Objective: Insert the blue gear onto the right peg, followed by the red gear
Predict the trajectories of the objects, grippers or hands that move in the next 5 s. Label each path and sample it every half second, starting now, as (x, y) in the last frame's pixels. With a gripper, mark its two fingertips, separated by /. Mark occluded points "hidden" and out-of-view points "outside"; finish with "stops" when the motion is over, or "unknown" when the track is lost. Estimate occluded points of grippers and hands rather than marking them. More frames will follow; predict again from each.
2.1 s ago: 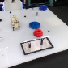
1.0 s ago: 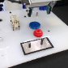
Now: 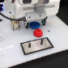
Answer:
blue gear: (35, 25) (35, 25) (35, 25) (36, 24) (39, 22) (42, 23) (45, 29) (46, 35) (46, 38) (45, 38) (44, 36)
gripper: (18, 30)/(35, 29) (18, 30)/(35, 29) (20, 30)/(33, 29) (22, 28)/(34, 27) (23, 25)/(36, 24) (26, 25)/(40, 24) (27, 31)/(43, 30) (27, 40)/(43, 38) (26, 44)/(42, 43) (26, 43)/(42, 41) (25, 41)/(41, 40)

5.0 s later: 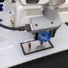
blue gear: (44, 36) (43, 38) (44, 38) (43, 40) (42, 42) (42, 43) stops
gripper: (25, 41)/(41, 40) (24, 43)/(40, 42) (25, 43)/(41, 41) (25, 44)/(41, 42) (24, 47)/(39, 45) (23, 51)/(39, 49) (24, 49)/(41, 47) (22, 40)/(45, 38) (24, 36)/(45, 34) (22, 35)/(41, 34) (20, 37)/(39, 35)

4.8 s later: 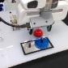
red gear: (38, 33) (38, 33) (39, 33) (41, 31) (43, 28) (43, 29) (43, 35) (43, 38) (44, 38) (43, 38) (43, 40)
gripper: (21, 36)/(40, 35) (20, 37)/(39, 36) (23, 38)/(36, 36) (26, 36)/(35, 35) (28, 30)/(38, 29) (26, 31)/(37, 31) (26, 38)/(37, 37) (26, 43)/(37, 41) (26, 42)/(37, 41) (26, 42)/(37, 41) (25, 44)/(36, 43)

